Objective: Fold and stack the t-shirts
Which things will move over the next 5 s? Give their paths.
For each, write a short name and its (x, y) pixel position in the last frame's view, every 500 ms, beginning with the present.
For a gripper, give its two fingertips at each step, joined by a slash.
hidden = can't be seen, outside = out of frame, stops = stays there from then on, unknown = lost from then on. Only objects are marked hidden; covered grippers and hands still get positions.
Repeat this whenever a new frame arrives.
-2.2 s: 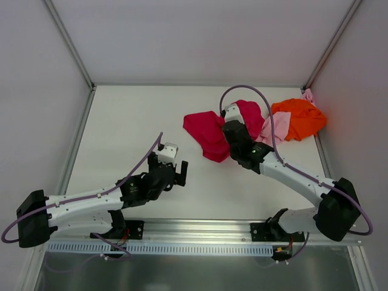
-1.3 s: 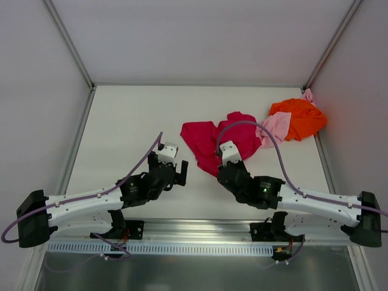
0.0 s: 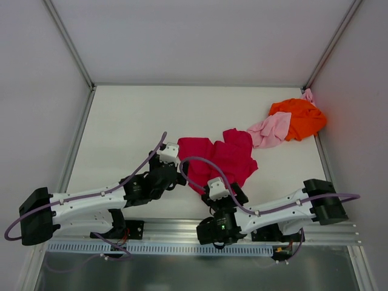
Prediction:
crimson t-shirt: (218, 163) (218, 167) (218, 167) (218, 167) (218, 167) (218, 167) (218, 167) (216, 166) (211, 165) stops
left gripper: (153, 152)/(186, 161) (154, 152)/(187, 160) (163, 142)/(194, 146) (172, 133)/(202, 132) (170, 130)/(200, 126) (170, 131)/(199, 125) (174, 133)/(197, 128) (178, 131)/(182, 130) (167, 122)/(171, 121) (160, 125)/(164, 124) (158, 126)/(162, 125)
right gripper: (204, 196)/(235, 184) (216, 145)/(250, 148) (224, 124)/(257, 125) (232, 103)/(265, 102) (233, 108)/(266, 106) (234, 108)/(266, 107) (235, 109)/(267, 107) (232, 111)/(263, 108) (228, 116)/(257, 111) (232, 127)/(252, 124) (244, 131)/(257, 130)

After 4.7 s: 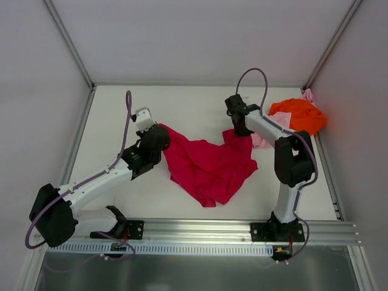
crimson t-shirt: (209, 165) (209, 165) (209, 165) (209, 165) (209, 165) (209, 165) (208, 166) (207, 167) (206, 167) (213, 158) (219, 149)
pink t-shirt: (273, 129) (273, 129) (274, 130) (283, 133) (288, 135) stops
left gripper: (158, 126)/(161, 125) (158, 127)/(162, 125) (159, 127)/(162, 126) (159, 130)/(162, 129) (159, 132)/(163, 131) (159, 133)/(163, 132) (154, 135)/(158, 134) (151, 138)/(154, 136) (152, 139)/(155, 138) (155, 139)/(159, 138) (153, 137)/(156, 135)
right gripper: (234, 131)/(250, 129) (250, 132)/(261, 131) (257, 130)/(261, 129) (280, 131)/(284, 130) (277, 122)/(288, 122) (243, 114)/(266, 100) (235, 132)/(259, 122) (238, 146)/(255, 144) (235, 146)/(245, 146) (249, 122)/(254, 121) (266, 103)/(270, 102)

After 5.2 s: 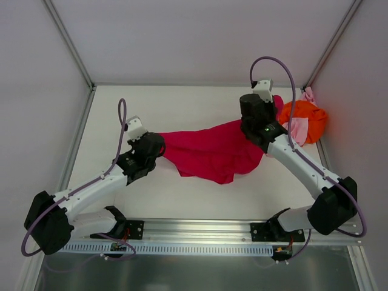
crimson t-shirt: (219, 147) (214, 140) (208, 140) (206, 145) (206, 151) (201, 152) (199, 150) stops
left gripper: (149, 135)/(153, 133) (137, 131)/(140, 130) (129, 133)/(133, 131) (132, 138)/(136, 136) (142, 145)/(145, 143) (144, 149)/(147, 147) (144, 150)/(147, 149) (144, 150)/(148, 149) (144, 150)/(148, 149) (145, 150)/(149, 148) (149, 149)/(153, 147)
right gripper: (271, 102)/(275, 102) (282, 101)/(287, 102) (280, 104)/(284, 104) (257, 107)/(262, 106) (225, 109)/(229, 107) (189, 120)/(208, 103) (194, 113)/(218, 94) (223, 112)/(250, 104) (234, 140)/(256, 143) (232, 139)/(249, 144) (226, 140)/(237, 144)

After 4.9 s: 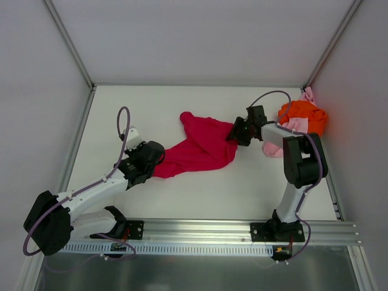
crimson t-shirt: (199, 148) (195, 149) (193, 145) (196, 140) (200, 134) (202, 134) (202, 158) (202, 158) (202, 158) (198, 158) (186, 160)
left gripper: (148, 149)/(152, 147) (151, 149)/(158, 147) (146, 149)/(162, 143) (139, 149)/(163, 139) (133, 149)/(164, 136) (133, 150)/(164, 136) (133, 148)/(163, 133) (150, 135)/(180, 126) (170, 131)/(189, 127) (169, 137)/(174, 136) (136, 149)/(141, 145)
right gripper: (228, 139)/(241, 144) (220, 144)/(225, 144) (211, 117)/(215, 115) (214, 104)/(218, 103) (216, 94)/(220, 93) (212, 99)/(220, 93) (195, 120)/(230, 92) (202, 120)/(235, 96) (205, 124)/(237, 102) (204, 123)/(234, 105) (206, 124)/(236, 110)

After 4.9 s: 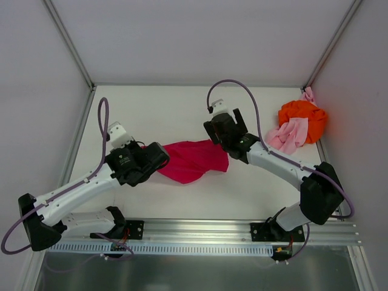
crimson t-shirt: (188, 159) (180, 163) (176, 165) (176, 165) (177, 165) (183, 163) (179, 177) (175, 185) stops
left gripper: (138, 147)/(142, 145) (130, 153)/(139, 147) (124, 132)/(159, 119) (142, 134)/(174, 127) (148, 140)/(174, 133) (164, 138)/(170, 137) (162, 168)/(167, 167) (149, 168)/(178, 159) (153, 166)/(180, 160) (166, 168)/(180, 165) (173, 168)/(177, 167)
right gripper: (206, 124)/(236, 110) (206, 126)/(235, 113) (204, 128)/(233, 114) (205, 129)/(234, 116) (206, 129)/(235, 116) (205, 131)/(234, 117) (203, 133)/(231, 120) (202, 135)/(229, 121) (203, 135)/(230, 121) (207, 134)/(235, 121) (210, 132)/(241, 119)

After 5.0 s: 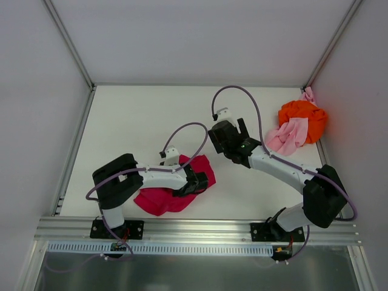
crimson t-shirt: (175, 185) (174, 185) (169, 182) (164, 180) (164, 178) (165, 175) (179, 165) (195, 156) (210, 146) (211, 156) (211, 161)
left gripper: (173, 169)/(178, 167) (168, 153)/(172, 151) (162, 140)/(166, 138) (159, 136)/(163, 133) (158, 136)/(161, 134) (155, 138)/(158, 135) stops
right gripper: (210, 132)/(241, 119) (210, 132)/(240, 120) (205, 135)/(221, 142) (193, 137)/(201, 156) (189, 139)/(197, 151) (193, 143)/(197, 145) (206, 136)/(211, 137) (221, 128)/(226, 128) (236, 120)/(241, 120) (229, 124)/(251, 117) (217, 128)/(243, 119)

